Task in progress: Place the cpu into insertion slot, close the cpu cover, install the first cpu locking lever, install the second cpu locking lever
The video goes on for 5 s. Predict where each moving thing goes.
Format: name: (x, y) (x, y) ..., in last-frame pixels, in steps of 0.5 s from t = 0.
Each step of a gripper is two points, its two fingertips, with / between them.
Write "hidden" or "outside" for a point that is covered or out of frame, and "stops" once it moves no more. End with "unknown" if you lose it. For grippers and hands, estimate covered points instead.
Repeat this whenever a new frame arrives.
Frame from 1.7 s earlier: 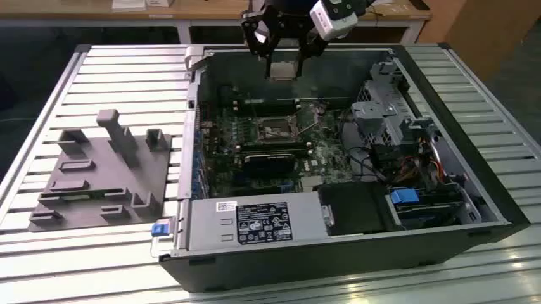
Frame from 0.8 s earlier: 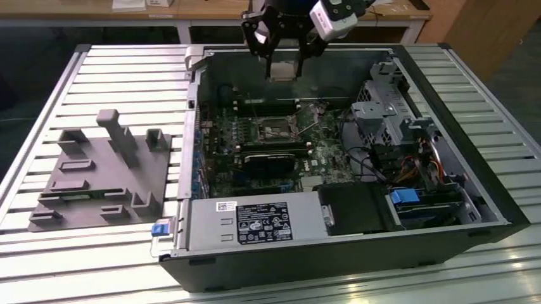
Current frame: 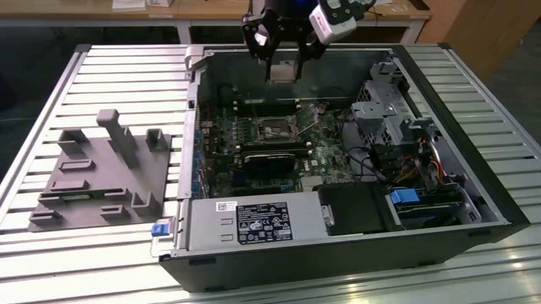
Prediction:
cpu with gray grip tab: (282, 74) (282, 76) (282, 77) (282, 80) (281, 83) (281, 86) (281, 89) (281, 93) (281, 97) (281, 101) (280, 104)
gripper: (296, 76)/(270, 76) (296, 78)/(270, 77) (295, 80)/(270, 80) (295, 82)/(270, 82) (295, 85)/(270, 84) (294, 88)/(270, 87) (294, 91)/(270, 91) (293, 94)/(269, 94) (293, 98)/(269, 98) (292, 102)/(269, 102) (292, 105)/(269, 105)

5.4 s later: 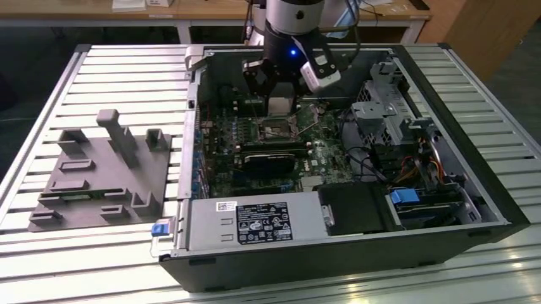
gripper: (291, 108)/(268, 108) (292, 110)/(269, 108) (292, 111)/(270, 108) (293, 113)/(271, 109) (293, 114)/(271, 109) (294, 115)/(272, 109) (294, 117)/(273, 109) (294, 118)/(275, 109) stops

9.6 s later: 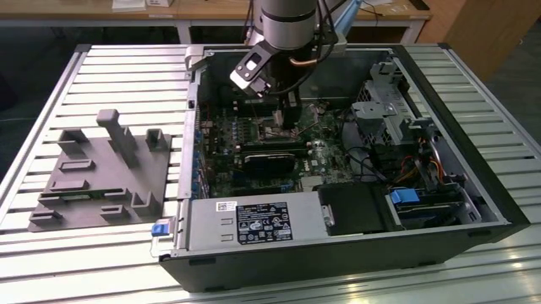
gripper: (289, 128)/(286, 112) (288, 128)/(285, 112) (287, 129)/(283, 113) (286, 130)/(282, 114) (284, 131)/(281, 115) (283, 133)/(280, 117) stops

